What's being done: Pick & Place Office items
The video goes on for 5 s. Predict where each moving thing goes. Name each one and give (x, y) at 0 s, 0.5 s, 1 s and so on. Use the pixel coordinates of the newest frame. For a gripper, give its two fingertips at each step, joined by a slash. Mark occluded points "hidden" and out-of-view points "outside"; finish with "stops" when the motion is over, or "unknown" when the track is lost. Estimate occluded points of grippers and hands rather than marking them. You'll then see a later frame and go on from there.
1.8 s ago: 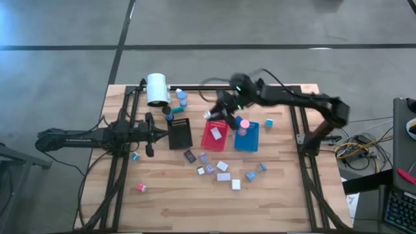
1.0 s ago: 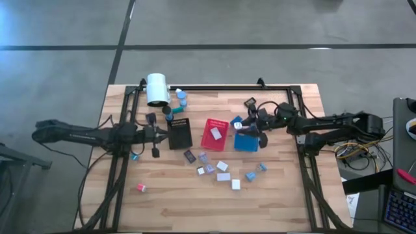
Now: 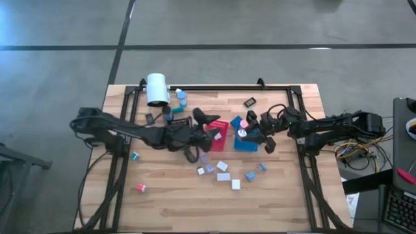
small purple and white stamp: (242, 133) (241, 130) (240, 127) (234, 127) (231, 130) (231, 132) (229, 132) (226, 130) (203, 130) (179, 131) (170, 133)
robot's left gripper: (221, 116)/(222, 127) (233, 119)/(233, 131) (235, 123)/(234, 136) (235, 123)/(234, 136) (231, 122)/(230, 134) (233, 126)/(232, 136) (233, 129)/(232, 136) (229, 127)/(229, 134) (202, 124)/(202, 132) (181, 128)/(182, 136) (172, 130)/(173, 138)
robot's right gripper: (242, 137)/(239, 133) (240, 134)/(238, 130) (239, 131)/(237, 127) (230, 133)/(229, 129) (229, 135)/(228, 130) (229, 135)/(228, 131) (229, 135)/(228, 131) (234, 137)/(230, 126) (247, 134)/(245, 124) (252, 128)/(252, 128) (258, 129)/(258, 129)

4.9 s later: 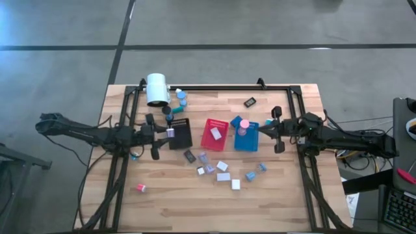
small purple and white stamp: (170, 133) (169, 134) (169, 136) (174, 136) (181, 135) stops
robot's left gripper: (173, 130)/(175, 137) (171, 132)/(172, 139) (171, 134)/(172, 141) (172, 129)/(174, 136) (181, 133)/(184, 139) (182, 133)/(185, 139) (183, 132)/(186, 140) (188, 128)/(189, 135) (181, 126)/(181, 127) (176, 130)/(176, 130) (176, 130)/(176, 130)

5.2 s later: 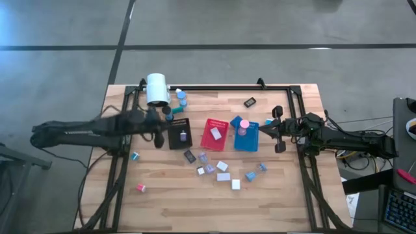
blue hourglass with black caps: (168, 114) (168, 114) (168, 114) (168, 114) (168, 114) (168, 114) (169, 114) (171, 114) (184, 119) (183, 126) (175, 126)
robot's left gripper: (174, 124)/(174, 124) (169, 104)/(169, 108) (173, 105)/(170, 115) (172, 105)/(166, 117) (172, 103)/(165, 114) (171, 106)/(163, 116) (169, 107)/(164, 114) (171, 105)/(166, 112) (176, 109)/(175, 119) (174, 119)/(174, 129) (168, 121)/(169, 131)

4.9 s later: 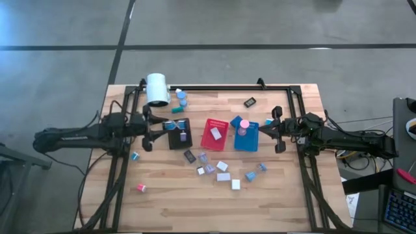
blue hourglass with black caps: (175, 125) (176, 129) (185, 125) (206, 125) (228, 128) (242, 129) (248, 129) stops
robot's left gripper: (169, 120)/(169, 130) (169, 125)/(170, 134) (174, 122)/(174, 131) (199, 121)/(199, 130) (221, 123)/(221, 132) (234, 122)/(234, 131) (240, 122)/(240, 131) (240, 122)/(240, 131) (239, 122)/(240, 132) (225, 119)/(224, 136) (188, 123)/(188, 129)
robot's right gripper: (258, 128)/(258, 128) (258, 128)/(258, 128) (255, 129)/(255, 128) (253, 134)/(253, 127) (254, 140)/(254, 124) (254, 138)/(254, 120) (254, 137)/(254, 120) (254, 134)/(254, 122) stops

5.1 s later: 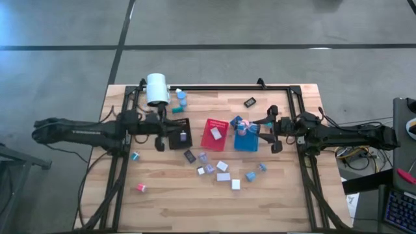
blue hourglass with black caps: (247, 127) (255, 124) (270, 125) (261, 131) (264, 127) (264, 123) (258, 122) (254, 127) hidden hidden hidden
robot's left gripper: (183, 126)/(183, 128) (174, 129)/(174, 130) stops
robot's right gripper: (254, 133)/(253, 124) (264, 128)/(262, 119) (278, 132)/(276, 123) (269, 137)/(267, 128) (268, 137)/(266, 129) (273, 124)/(273, 115) (261, 126)/(263, 118) (252, 134)/(253, 126) (246, 144)/(248, 136) (239, 145)/(241, 137) (238, 147)/(240, 139)

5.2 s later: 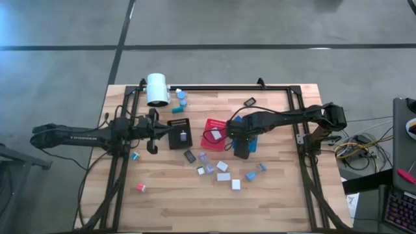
robot's left gripper: (174, 129)/(174, 129) (174, 129)/(174, 129) (174, 129)/(174, 129) (174, 129)/(174, 129) (174, 129)/(174, 129) (174, 127)/(174, 127) (174, 127)/(174, 127) (174, 126)/(174, 126) (174, 121)/(174, 121) (175, 119)/(175, 120) (180, 124)/(180, 124)
robot's right gripper: (238, 147)/(240, 140) (238, 147)/(241, 136) (238, 134)/(239, 124) (254, 132)/(254, 131) (256, 133)/(256, 133) (257, 139)/(257, 139) stops

